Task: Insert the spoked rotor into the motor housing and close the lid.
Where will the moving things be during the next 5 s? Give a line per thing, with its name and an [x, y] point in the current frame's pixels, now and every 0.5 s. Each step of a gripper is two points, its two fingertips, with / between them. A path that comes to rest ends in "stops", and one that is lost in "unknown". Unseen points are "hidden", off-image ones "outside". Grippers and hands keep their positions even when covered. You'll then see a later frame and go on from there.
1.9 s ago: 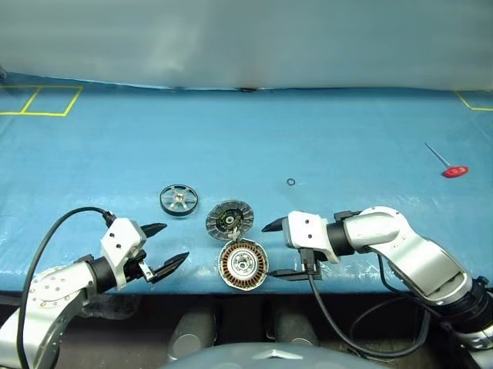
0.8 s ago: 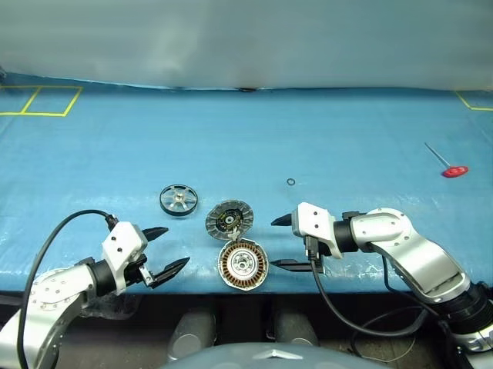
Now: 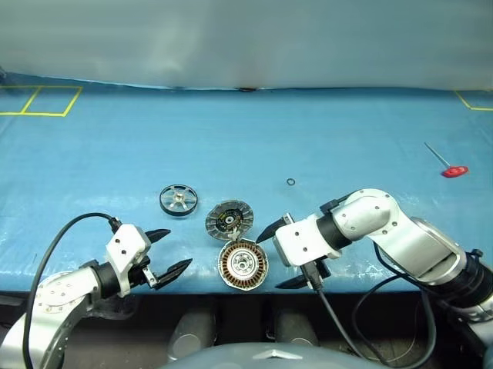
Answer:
motor housing with copper coils: [243, 264] [243, 264] [242, 264] [242, 264] [243, 266] [241, 260] [236, 245] [233, 231] [234, 220] [235, 217] [236, 214]
round ribbed motor lid: [230, 220] [230, 220] [228, 220] [228, 220] [228, 221] [228, 216] [228, 201] [228, 189] [229, 180] [226, 179] [223, 178]
left gripper: [171, 231]/[193, 258] [174, 231]/[196, 259] [176, 231]/[197, 258] [176, 231]/[198, 258] [176, 231]/[198, 258] [176, 229]/[199, 257] [178, 229]/[200, 257] [178, 229]/[200, 256] [178, 229]/[201, 256] stops
right gripper: [255, 242]/[275, 287] [245, 252]/[276, 282] [240, 258]/[276, 281] [239, 261]/[272, 282] [246, 262]/[262, 275] [246, 258]/[260, 268] [241, 242]/[254, 252] [238, 229]/[251, 239] [238, 217]/[252, 228] [236, 209]/[255, 229] [234, 201]/[258, 229]

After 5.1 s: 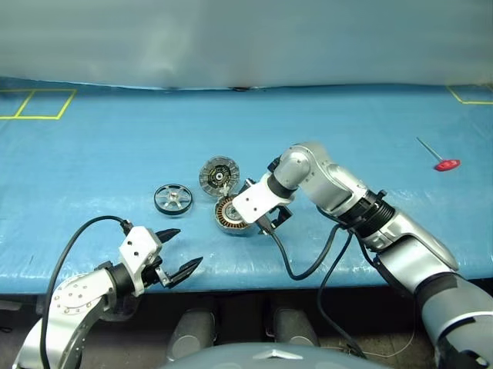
left gripper: [181, 230]/[203, 257] [183, 227]/[206, 253] [185, 224]/[208, 250] [190, 224]/[215, 248] [192, 218]/[218, 241] [190, 218]/[218, 239] [189, 217]/[217, 238] stops
right gripper: [233, 201]/[259, 231] [243, 187]/[264, 216] [253, 173]/[269, 201] [270, 174]/[297, 180] [263, 176]/[291, 181] [269, 178]/[283, 179] [270, 176]/[276, 177] [252, 174]/[258, 174] [228, 193]/[233, 191] [222, 208]/[226, 205] [223, 211]/[228, 208]

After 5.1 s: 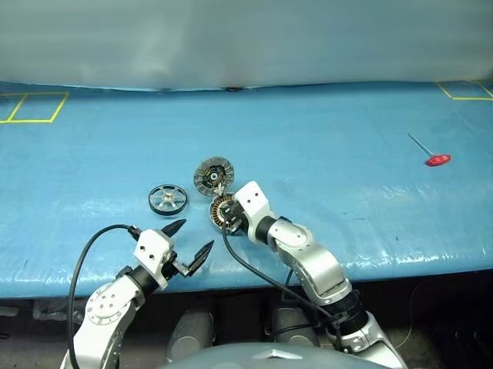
right gripper: [223, 211]/[228, 208] [224, 211]/[229, 208] [218, 209]/[230, 204] [224, 200]/[229, 196] [225, 211]/[228, 208] [228, 211]/[231, 208] [230, 211]/[233, 208] [232, 206]/[234, 204] [230, 206]/[232, 203] [228, 212]/[231, 210] [225, 212]/[228, 209]

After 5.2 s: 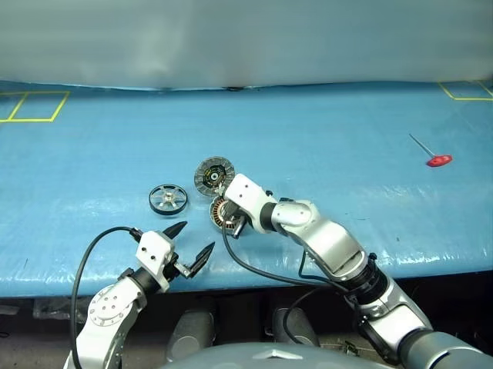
left gripper: [187, 221]/[215, 241] [168, 214]/[197, 232] [143, 186]/[169, 207] [148, 177]/[164, 200] [159, 175]/[163, 201] [166, 178]/[159, 206] [165, 184]/[159, 210] [168, 185]/[162, 209] [168, 188]/[160, 211] [169, 187]/[161, 209] [173, 188]/[167, 207]
right gripper: [224, 211]/[226, 209] [230, 201]/[232, 198] [220, 212]/[222, 209] [211, 217]/[213, 214] [206, 219]/[208, 217] [205, 220]/[207, 218] [205, 221]/[207, 219] [207, 223]/[208, 221] [209, 226]/[211, 224] stops

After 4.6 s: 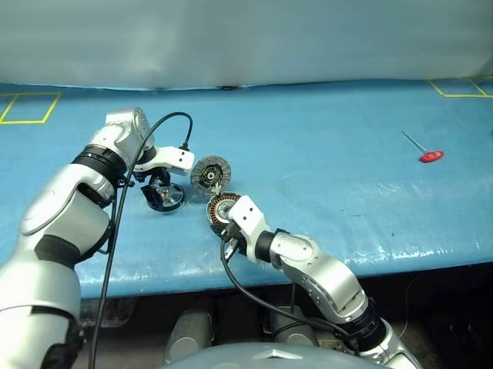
spoked rotor: [166, 197] [173, 197] [168, 200] [167, 198] [167, 198] [168, 198] [169, 197] [162, 196] [147, 222] [198, 208] [222, 201]
left gripper: [169, 186]/[162, 208] [174, 188]/[168, 207] [171, 187]/[164, 211] [171, 185]/[167, 202] [167, 186]/[163, 204] [168, 187]/[164, 204] [170, 188]/[168, 202] [163, 188]/[161, 200] [148, 213]/[145, 228] [192, 198]/[194, 216] [215, 194]/[221, 208]
right gripper: [210, 227]/[211, 224] [210, 227]/[211, 224] [210, 227]/[211, 224] [210, 228]/[211, 225] [210, 228]/[211, 225] [210, 228]/[211, 226] [210, 228]/[212, 226] [210, 225]/[212, 222] [215, 222]/[216, 220] [238, 219]/[240, 216] [253, 208]/[253, 205]

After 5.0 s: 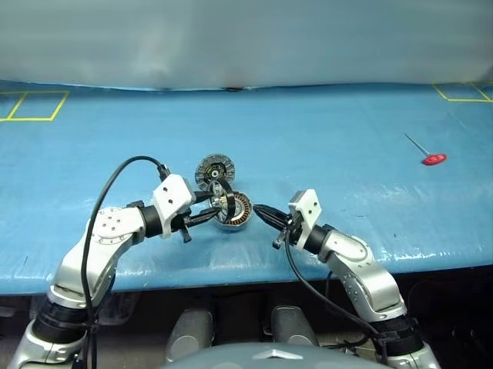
spoked rotor: [222, 201] [221, 192] [231, 194] [229, 199] [229, 202] [229, 204] [226, 203] [226, 204] [228, 205] [231, 208] [231, 209]
left gripper: [215, 194]/[221, 208] [213, 185]/[220, 201] [227, 185]/[230, 199] [226, 190]/[228, 204] [226, 193]/[226, 208] [227, 194]/[227, 210] [224, 193]/[224, 209] [223, 194]/[223, 209] [222, 194]/[224, 216] [224, 191]/[227, 220] [232, 189]/[235, 208]
right gripper: [253, 208]/[253, 205] [256, 217]/[257, 214] [257, 216]/[257, 214] [255, 220]/[256, 218] [253, 223]/[254, 220] [251, 224]/[252, 222] [250, 224]/[251, 222] [249, 224]/[250, 222] [249, 224]/[250, 222] [251, 224]/[252, 222] [254, 223]/[255, 221]

